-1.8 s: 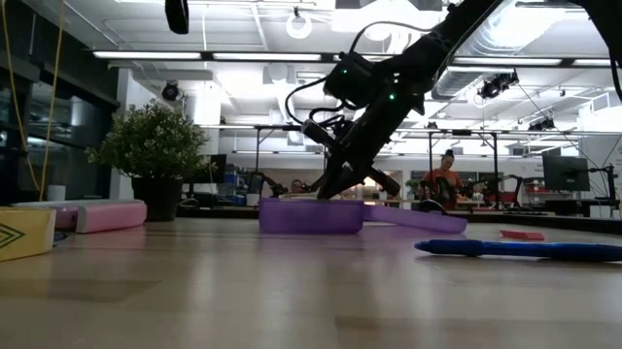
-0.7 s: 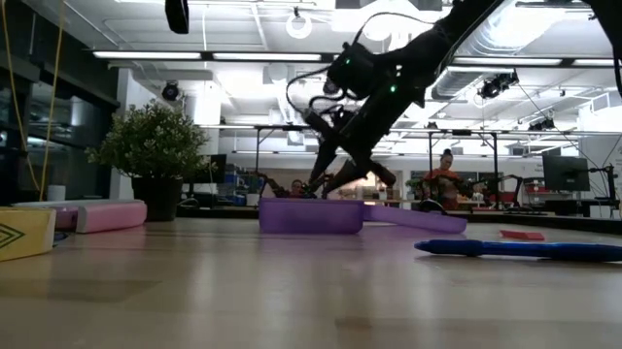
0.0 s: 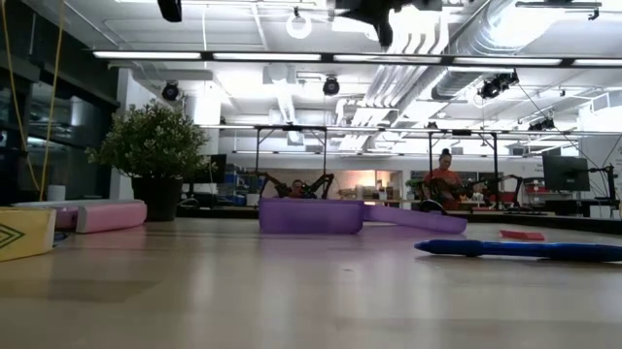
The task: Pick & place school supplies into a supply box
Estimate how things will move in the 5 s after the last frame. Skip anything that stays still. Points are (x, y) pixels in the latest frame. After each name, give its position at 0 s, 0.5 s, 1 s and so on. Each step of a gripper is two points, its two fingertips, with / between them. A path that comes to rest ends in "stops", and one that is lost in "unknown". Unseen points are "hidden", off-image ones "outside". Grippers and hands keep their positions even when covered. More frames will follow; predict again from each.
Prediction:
yellow crayon box: (17, 234) (17, 234) (17, 234) (17, 234) (17, 234) (17, 234) (17, 235) (26, 212) (113, 129) (222, 38) (276, 59)
robot's left gripper: outside outside outside outside outside outside outside outside (122, 38)/(122, 38) outside (253, 25)/(253, 25)
robot's right gripper: (327, 5)/(329, 19) outside outside outside outside outside outside outside outside outside outside

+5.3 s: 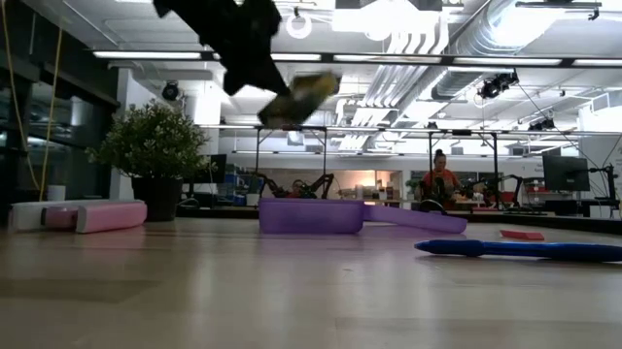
yellow crayon box: (299, 100) (310, 167) (313, 195) (310, 200) (306, 212) (306, 212) (306, 214) stops
robot's left gripper: (286, 76)/(286, 76) (305, 141)/(305, 141) (299, 168)/(299, 168) (304, 166)/(303, 166) (303, 164)/(302, 162) (289, 91)/(293, 83) (255, 9)/(255, 8) outside stops
robot's right gripper: outside outside outside outside outside outside (325, 54)/(329, 63) (315, 193)/(315, 193) (310, 194)/(310, 194) (309, 193)/(309, 193) (308, 164)/(308, 164)

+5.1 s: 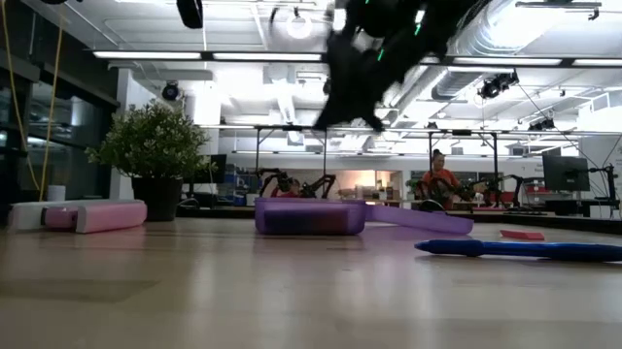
blue pen: (525, 250) (525, 250) (525, 250) (525, 250) (525, 250) (525, 250) (523, 250) (521, 249) (519, 248) (502, 208) (464, 142)
robot's right gripper: (314, 134)/(314, 134) outside outside outside (529, 29)/(511, 66) (551, 185)/(530, 199) (525, 226)/(503, 229) (529, 268)/(502, 261) (518, 266)/(516, 266) (493, 213)/(493, 213) (455, 145)/(455, 145)

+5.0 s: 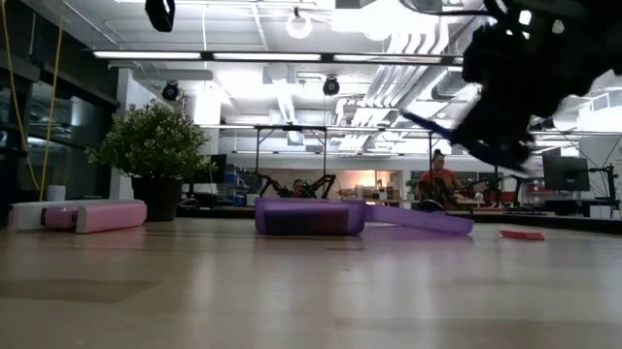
blue pen: (464, 142) (362, 21) (356, 2) (355, 3) hidden hidden hidden hidden (214, 4) (250, 50) (265, 130)
robot's left gripper: outside outside outside outside outside outside outside outside outside (254, 4)/outside (273, 134)/(276, 131)
robot's right gripper: (455, 145)/(455, 145) (356, 17)/(356, 17) outside outside outside outside outside outside outside/(373, 3) outside/(374, 9) outside/(375, 12)

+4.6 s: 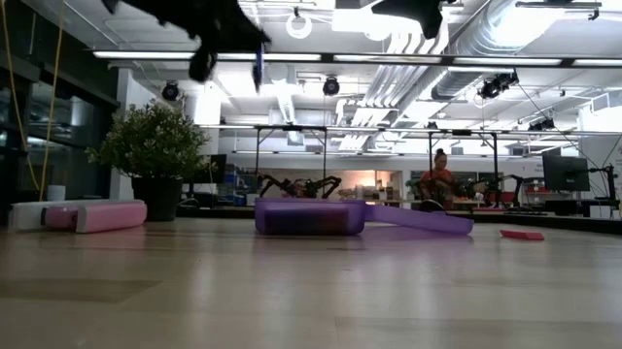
blue pen: (259, 61) (266, 147) (262, 194) (262, 197) (259, 207) (259, 221) stops
robot's left gripper: (267, 29)/(268, 25) (275, 145)/(278, 142) (266, 168)/(269, 166) (266, 168)/(269, 165) (259, 171)/(267, 166) (284, 127)/(293, 117) outside outside outside stops
robot's right gripper: outside/(374, 9) outside/(375, 12) outside/(375, 12) outside/(376, 15) outside/(376, 14) outside/(373, 7) outside outside (409, 53)/(419, 72) (523, 198)/(549, 206) (510, 216)/(536, 220)

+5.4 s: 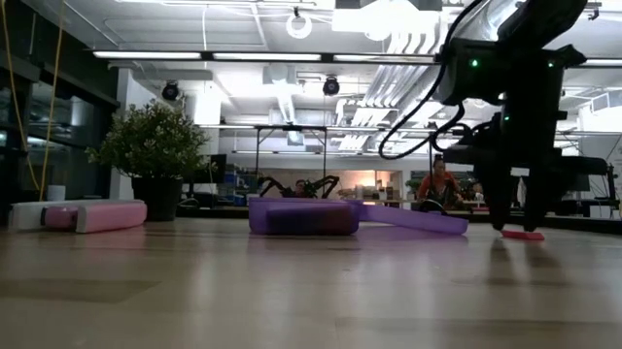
red eraser: (522, 235) (524, 222) (526, 209) (528, 196) hidden hidden (331, 74) (332, 170) (330, 199) hidden hidden
robot's right gripper: (500, 229)/(527, 230) (507, 239)/(533, 239) (520, 236)/(528, 236) (519, 199)/(526, 200) (394, 17)/(394, 26) outside (337, 27)/(338, 34) (323, 168)/(328, 172) (324, 197)/(330, 200) (321, 194)/(333, 201) (342, 142)/(355, 151)

